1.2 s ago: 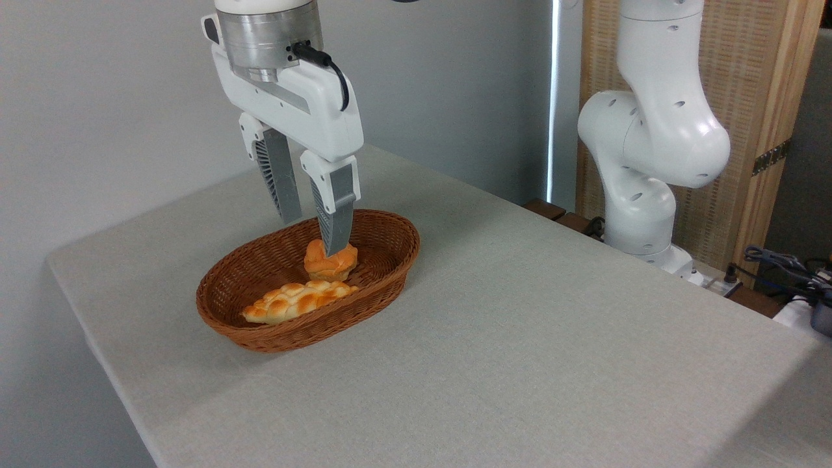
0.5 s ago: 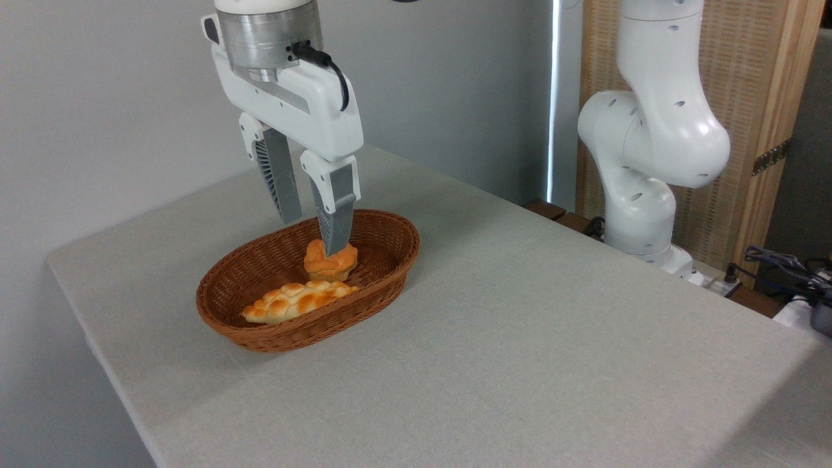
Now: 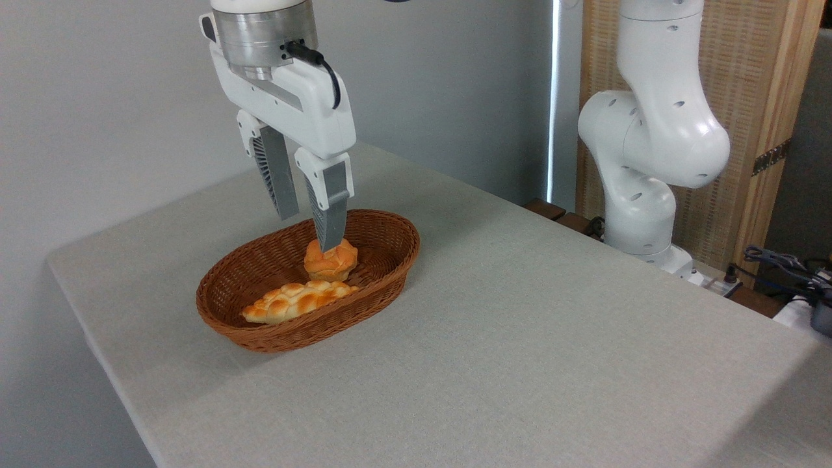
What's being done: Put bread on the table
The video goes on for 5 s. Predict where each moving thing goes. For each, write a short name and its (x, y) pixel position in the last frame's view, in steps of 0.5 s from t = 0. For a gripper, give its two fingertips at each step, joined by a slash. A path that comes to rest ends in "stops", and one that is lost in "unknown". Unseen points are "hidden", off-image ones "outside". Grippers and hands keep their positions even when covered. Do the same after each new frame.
round orange bread roll: (330, 260) (330, 260) (330, 260) (330, 260) (333, 260) (335, 261) (335, 261) (334, 259) (328, 239) (334, 356) (334, 397)
robot gripper: (289, 217)/(329, 250) (283, 215)/(312, 247) (285, 226)/(306, 259) (302, 241)/(322, 272) (317, 244)/(339, 275) (326, 251)/(344, 275) (331, 257)/(343, 274) (329, 253)/(340, 269) (319, 228)/(333, 247) (324, 340)/(338, 363) (325, 383)/(338, 407)

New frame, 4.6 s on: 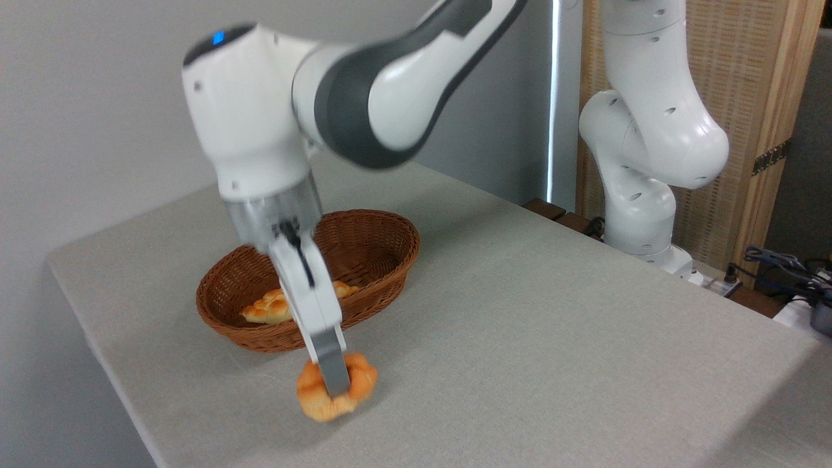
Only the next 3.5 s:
round orange bread roll: (335, 386) (334, 399) (351, 436) stops
robot gripper: (326, 369)/(339, 394) (325, 386)/(338, 411) (317, 369)/(345, 424) (296, 287)/(334, 331) (281, 222)/(327, 258) (291, 226)/(336, 260) (301, 230)/(346, 262) (309, 233)/(354, 264)

